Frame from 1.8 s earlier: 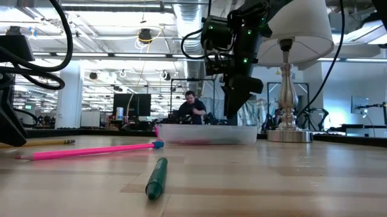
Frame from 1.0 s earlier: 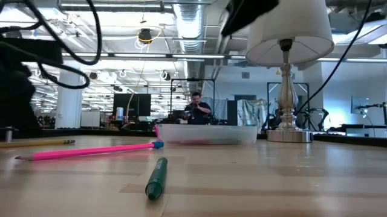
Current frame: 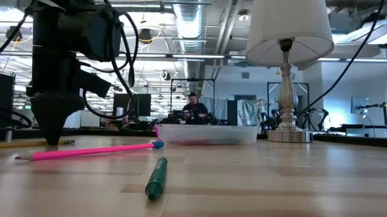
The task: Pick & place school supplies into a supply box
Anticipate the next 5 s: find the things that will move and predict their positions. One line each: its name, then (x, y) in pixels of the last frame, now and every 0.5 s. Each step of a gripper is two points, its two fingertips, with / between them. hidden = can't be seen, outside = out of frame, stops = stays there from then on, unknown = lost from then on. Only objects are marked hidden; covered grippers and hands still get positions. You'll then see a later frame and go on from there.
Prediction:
yellow pencil: (34, 143) (35, 143) (37, 143) (38, 143) (42, 143) (56, 139) (82, 139) (92, 138) (90, 138) stops
robot's left gripper: (54, 144)/(55, 149) (55, 149)/(55, 154) (52, 152)/(51, 155) (42, 154)/(40, 155) (52, 152)/(51, 152) (84, 140)/(84, 140) (147, 105)/(147, 105) (113, 108)/(113, 110) (102, 127)/(106, 133) (95, 141)/(100, 142) (95, 142)/(98, 142)
robot's right gripper: outside outside outside outside outside outside/(323, 7) (338, 3)/(317, 11) (345, 11)/(323, 19) (350, 34)/(327, 40) (298, 78)/(284, 80) (294, 67)/(279, 71)

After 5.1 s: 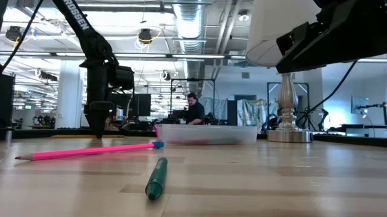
yellow pencil: (88, 137) (90, 137) (90, 137) (93, 133) (121, 115) (163, 93) (180, 89) (192, 99) (201, 112) (200, 136) (200, 140)
robot's left gripper: (96, 142)/(98, 142) (97, 142)/(97, 142) (96, 142)/(96, 142) (102, 133)/(102, 133) (130, 113)/(130, 113) (175, 78)/(175, 78) (193, 83)/(193, 83) (199, 102)/(199, 101) (204, 105)/(205, 104) (200, 103)/(202, 100) (167, 105)/(167, 103)
robot's right gripper: (293, 66)/(279, 70) (293, 66)/(279, 69) (294, 67)/(279, 70) (296, 71)/(281, 74) (296, 71)/(281, 74) (296, 71)/(281, 74) (292, 63)/(278, 67) (293, 66)/(279, 69) (294, 67)/(279, 70) (290, 75)/(277, 77) (288, 79)/(276, 80)

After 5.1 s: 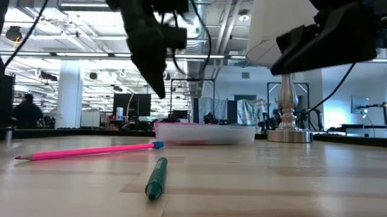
pink pencil with blue eraser: (91, 151) (91, 151) (91, 151) (91, 151) (91, 151) (94, 151) (111, 150) (148, 149) (185, 147) (198, 138) (199, 120)
robot's left gripper: (164, 99)/(163, 97) (114, 63)/(110, 62) (86, 32)/(79, 28) outside outside outside outside stops
robot's right gripper: (285, 71)/(273, 73) (295, 2)/(273, 10) (182, 71)/(168, 70) (137, 126)/(131, 121) (144, 133)/(138, 129) (148, 148)/(142, 144) (170, 158)/(169, 157) (202, 164)/(202, 164) (234, 156)/(234, 156) (232, 134)/(232, 134) (227, 117)/(227, 117)

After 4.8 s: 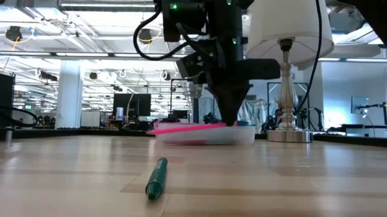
pink pencil with blue eraser: (198, 127) (200, 110) (201, 109) (201, 119) (200, 133) (200, 139) stops
robot's left gripper: outside outside outside outside outside outside (45, 39)/(27, 34) (16, 61)/outside outside outside outside
robot's right gripper: (230, 124)/(230, 124) (228, 111)/(228, 111) (216, 108)/(216, 108) (223, 119)/(223, 119) (221, 122)/(220, 122) (218, 82)/(217, 84) (238, 14)/(232, 20) (282, 8)/(271, 15) (289, 20)/(277, 27) (289, 20)/(277, 27) (289, 27)/(278, 33)

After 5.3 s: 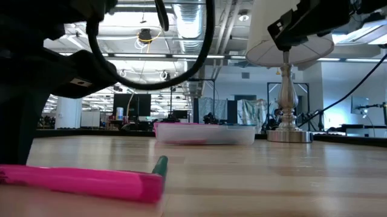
pink highlighter: (71, 181) (53, 150) (94, 112) (156, 101) (191, 116) (193, 133) (193, 138) stops
green crayon: (158, 173) (159, 173) (159, 173) (160, 173) (160, 173) (160, 173) (160, 173) (160, 173) (160, 173) (129, 170) (134, 170)
robot's left gripper: outside (4, 161)/outside (59, 114)/(57, 115) (141, 98)/(141, 99) (182, 115)/(182, 116) (181, 116)/(183, 119) (167, 76)/(167, 78) outside (79, 9)/(80, 8) (72, 23)/(73, 22) (70, 21)/(70, 20)
robot's right gripper: (289, 35)/(277, 42) (293, 44)/(280, 50) (301, 43)/(287, 49) (307, 37)/(291, 44) (337, 24)/(315, 33) (329, 28)/(309, 36) (293, 43)/(274, 45) (238, 82)/(218, 77) (187, 118)/(165, 109) (178, 166)/(156, 156) (182, 162)/(174, 160)

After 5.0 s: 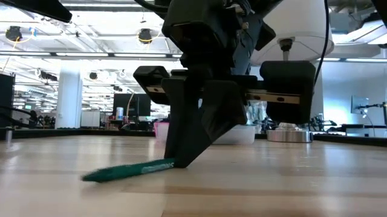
green crayon: (134, 170) (169, 159) (211, 156) (236, 154) (234, 154) (232, 153) (237, 149) (212, 121) (209, 126) (207, 132) (206, 136)
robot's right gripper: (182, 162)/(174, 160) (209, 169)/(208, 168) (269, 163)/(265, 163) (264, 162)/(257, 162) (239, 154)/(233, 153) (240, 153)/(239, 153) (243, 149)/(243, 148) (214, 118)/(214, 118) (208, 115)/(208, 115) (206, 117)/(206, 115) (207, 111)/(207, 106)

